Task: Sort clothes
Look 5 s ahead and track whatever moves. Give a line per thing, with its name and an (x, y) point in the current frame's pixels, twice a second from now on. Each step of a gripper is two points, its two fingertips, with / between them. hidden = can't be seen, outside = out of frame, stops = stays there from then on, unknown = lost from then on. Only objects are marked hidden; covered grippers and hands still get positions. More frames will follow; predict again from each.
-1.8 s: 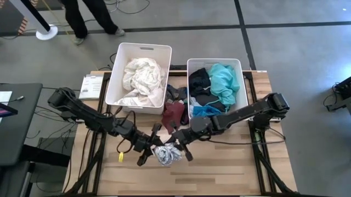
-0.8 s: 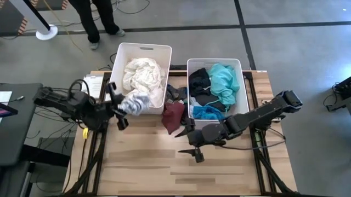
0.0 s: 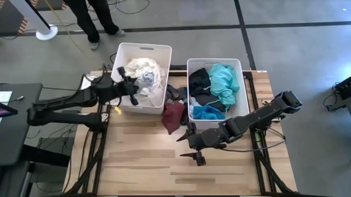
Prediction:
white patterned garment: (145, 81) (147, 85) (149, 88) (148, 90) (147, 92) (145, 92) stops
robot's left gripper: (145, 78)/(146, 80) (148, 84)/(149, 86) (149, 90)/(149, 93) (149, 86)/(150, 93) (146, 79)/(147, 88) (145, 93)/(145, 102) (147, 117)/(144, 127) (152, 138)/(147, 147) (152, 149)/(146, 158) (150, 151)/(145, 160) (152, 153)/(147, 161)
robot's right gripper: (180, 156)/(177, 141) (181, 158)/(178, 143) (181, 156)/(178, 142) (181, 156)/(178, 142) (180, 155)/(178, 141) (176, 156)/(174, 144) (176, 142)/(175, 132) (173, 134)/(173, 127) (171, 127)/(171, 126) (172, 135)/(172, 132) (174, 127)/(174, 121)

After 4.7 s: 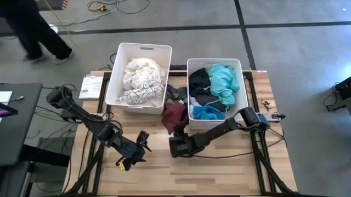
maroon garment: (173, 116) (173, 115) (171, 120) (166, 130) (161, 142) (161, 143) (160, 144) (160, 144) (158, 143) (155, 143) (150, 146)
robot's left gripper: (151, 152)/(146, 160) (153, 154)/(148, 162) (156, 146)/(152, 154) (158, 138)/(156, 147) (161, 138)/(159, 151) (164, 142)/(160, 154) (163, 146)/(162, 149) (163, 140)/(163, 140) (157, 134)/(157, 134) (156, 138)/(156, 138) (153, 146)/(153, 146)
robot's right gripper: (174, 133)/(173, 126) (174, 123)/(175, 120) (169, 131)/(169, 131) (165, 136)/(165, 136) (164, 135)/(164, 135) (160, 136)/(160, 136) (158, 137)/(158, 137) (162, 150)/(162, 149) (164, 145)/(164, 141) (160, 142)/(163, 130) (152, 145)/(154, 132)

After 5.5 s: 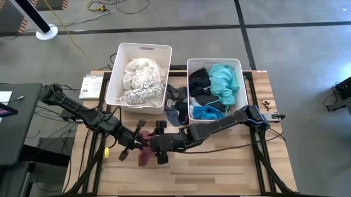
maroon garment: (146, 149) (150, 146) (155, 141) (168, 124) (182, 106) (194, 95) (201, 97) (203, 101) (204, 102) stops
robot's left gripper: (151, 149)/(151, 149) (151, 150)/(151, 150) (151, 135)/(149, 143) (148, 132)/(146, 142) (149, 138)/(146, 147) (152, 142)/(148, 150) (154, 142)/(151, 151) (155, 143)/(152, 151) (156, 139)/(154, 148) (160, 133)/(158, 142) (172, 128)/(171, 136)
robot's right gripper: (148, 147)/(148, 135) (148, 144)/(148, 143) (158, 136)/(158, 136) (172, 120)/(172, 120) (187, 102)/(187, 102) (206, 87)/(206, 87) (211, 90)/(211, 89) (214, 101)/(214, 100) (209, 108)/(213, 103) (204, 116)/(207, 107) (202, 134)/(203, 124)

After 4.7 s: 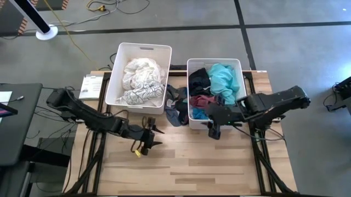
blue-gray garment: (173, 116) (173, 116) (173, 116) (173, 116) (172, 125) (169, 129) (169, 132) (168, 136) (165, 140) (164, 143) (172, 133)
black garment with purple trim: (182, 112) (182, 112) (182, 112) (182, 113) (181, 114) (179, 119) (177, 123) (176, 125) stops
robot's left gripper: (164, 133)/(162, 142) (176, 125)/(175, 133) (178, 120)/(178, 127) (175, 125)/(175, 127) (176, 135)/(176, 135) (170, 137)/(170, 137) (165, 137)/(165, 137) (164, 141)/(164, 141) (162, 149)/(162, 149) (159, 152)/(159, 152) (157, 142)/(156, 146)
robot's right gripper: (201, 123)/(203, 113) (204, 142)/(203, 132) (202, 151)/(201, 141) (200, 154)/(199, 143) (198, 161)/(197, 150) (185, 161)/(185, 152) (169, 151)/(171, 142) (163, 141)/(167, 133) (161, 140)/(163, 134) (163, 139)/(163, 139) (169, 133)/(169, 133)

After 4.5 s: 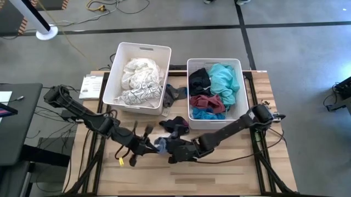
blue-gray garment: (164, 143) (172, 133) (180, 117) (191, 92) (200, 78) (200, 80) (200, 82) (200, 83) (200, 84) stops
robot's left gripper: (159, 152)/(159, 152) (157, 142)/(156, 146) stops
robot's right gripper: (163, 139)/(163, 139) (169, 133)/(169, 133) (182, 113)/(182, 113) (195, 85)/(195, 85) (209, 64)/(209, 64) (203, 68)/(203, 67) (202, 79)/(204, 77) (202, 87)/(208, 80) (204, 85)/(209, 79) (203, 87)/(207, 82) (203, 91)/(206, 86)

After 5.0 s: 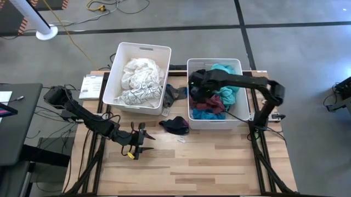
black garment with purple trim: (175, 126) (175, 126) (175, 126) (175, 126) (175, 126) (177, 126) (178, 128) (178, 130) (176, 133) (174, 136) (173, 137)
robot's left gripper: (155, 140)/(154, 148) (158, 132)/(157, 140) (161, 129)/(160, 136) (170, 126)/(170, 133) (175, 133)/(174, 140) (171, 124)/(171, 129) (175, 128)/(175, 128) (176, 128)/(176, 128) (168, 127)/(168, 127) (167, 131)/(167, 131) (168, 135)/(168, 135)
robot's right gripper: (203, 91)/(206, 86) (205, 91)/(209, 85) (202, 122)/(203, 115) (198, 139)/(198, 132) (198, 145)/(198, 138) (197, 146)/(198, 138) (195, 145)/(196, 138) (192, 146)/(193, 138) (178, 143)/(178, 136) (168, 137)/(170, 130) (167, 136)/(169, 129)

